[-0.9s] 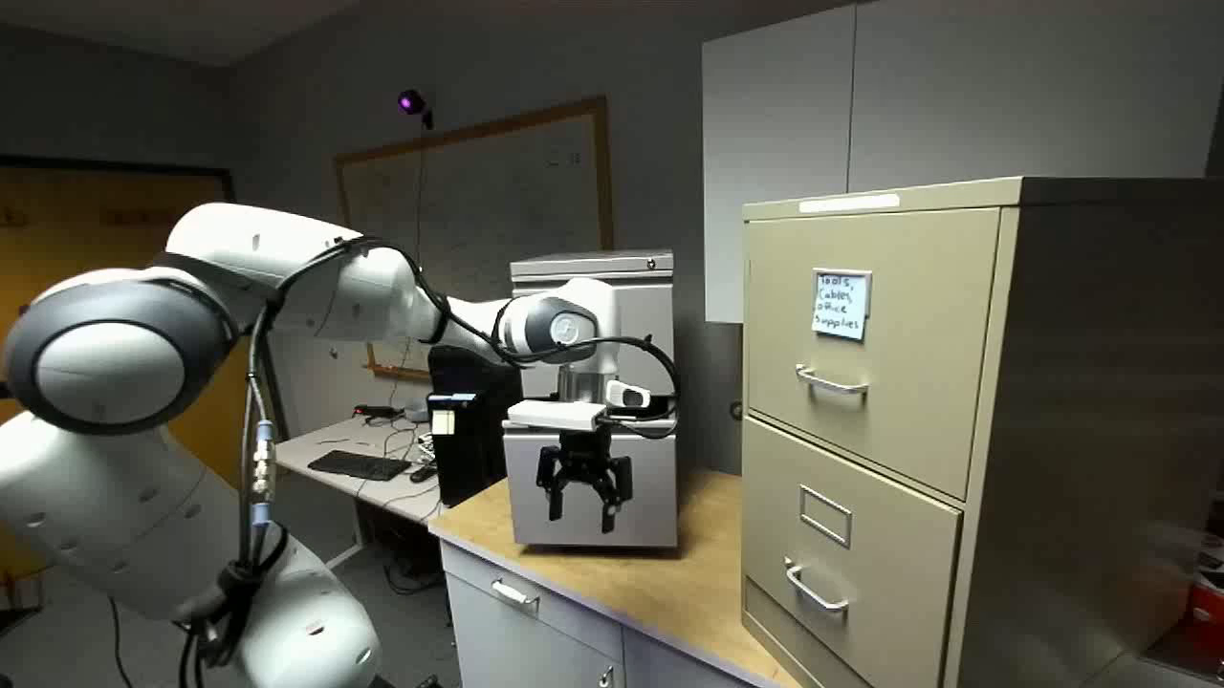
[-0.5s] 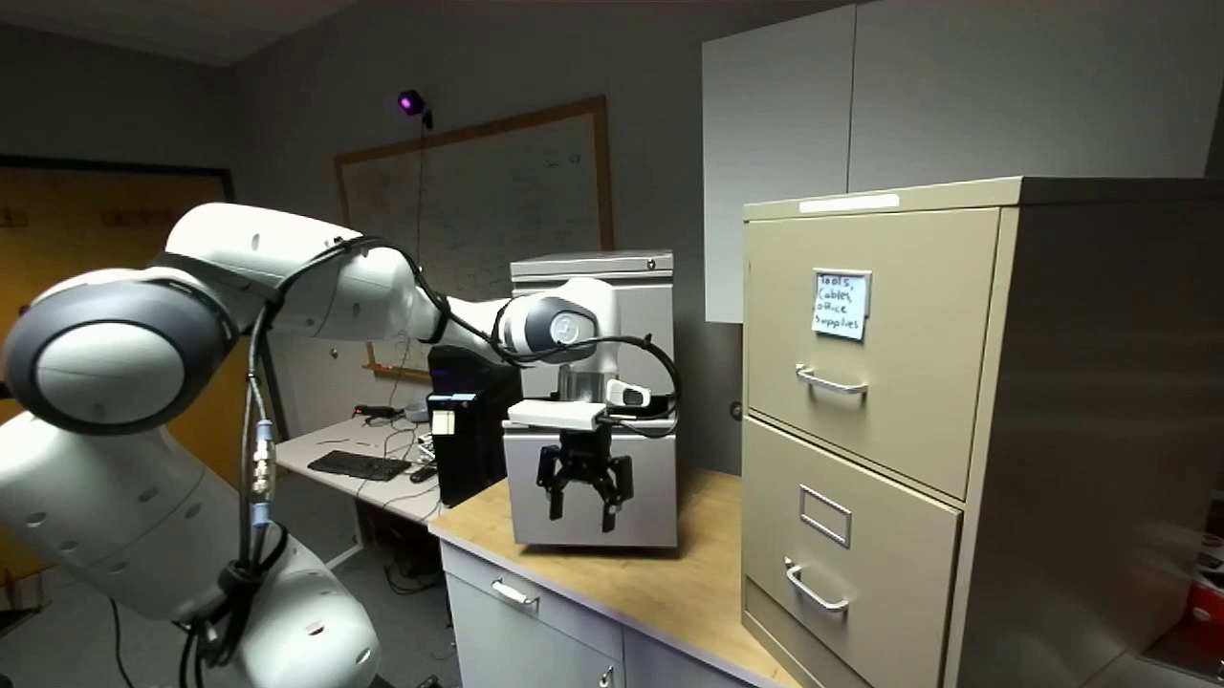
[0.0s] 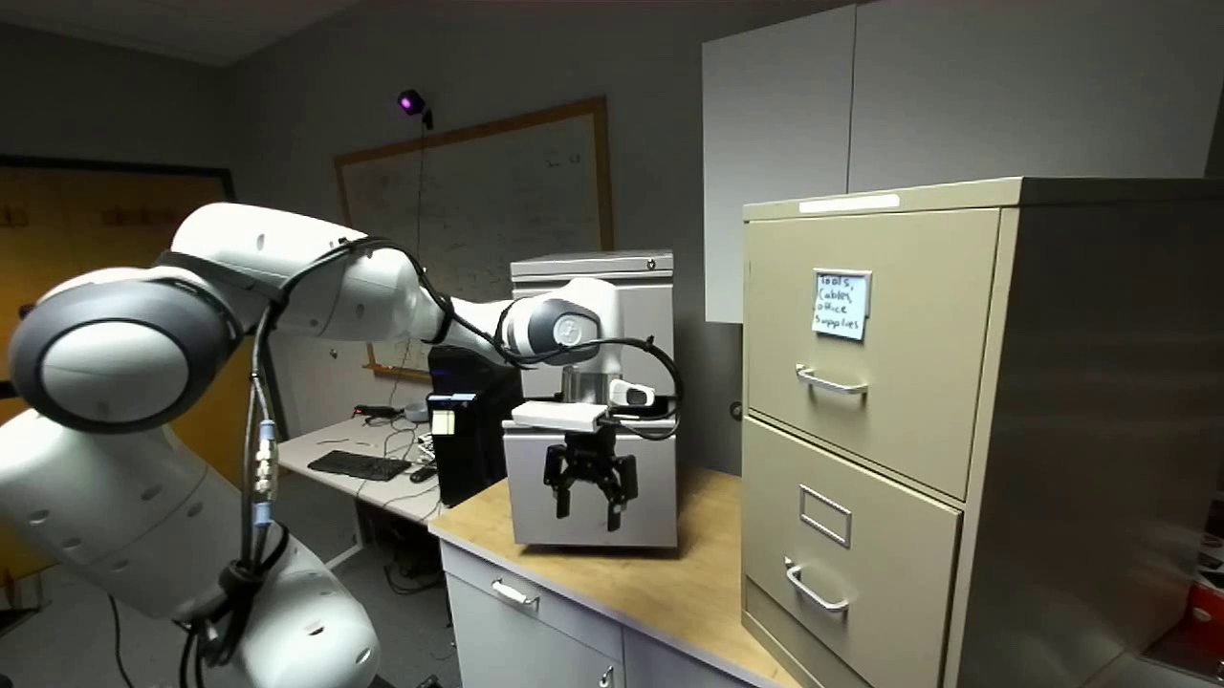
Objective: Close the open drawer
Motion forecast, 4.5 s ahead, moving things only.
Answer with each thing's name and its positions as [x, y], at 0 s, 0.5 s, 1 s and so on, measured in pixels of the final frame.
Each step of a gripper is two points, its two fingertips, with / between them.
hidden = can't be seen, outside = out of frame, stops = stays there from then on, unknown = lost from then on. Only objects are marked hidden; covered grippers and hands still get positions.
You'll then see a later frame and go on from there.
gripper: [614, 529]/[566, 518] [641, 491]/[602, 480] [653, 480]/[640, 474] [660, 440]/[660, 439] [650, 432]/[650, 431] [647, 435]/[646, 435] [645, 430]/[645, 430] [646, 423]/[645, 423] [647, 417]/[647, 417] [647, 413]/[647, 413]

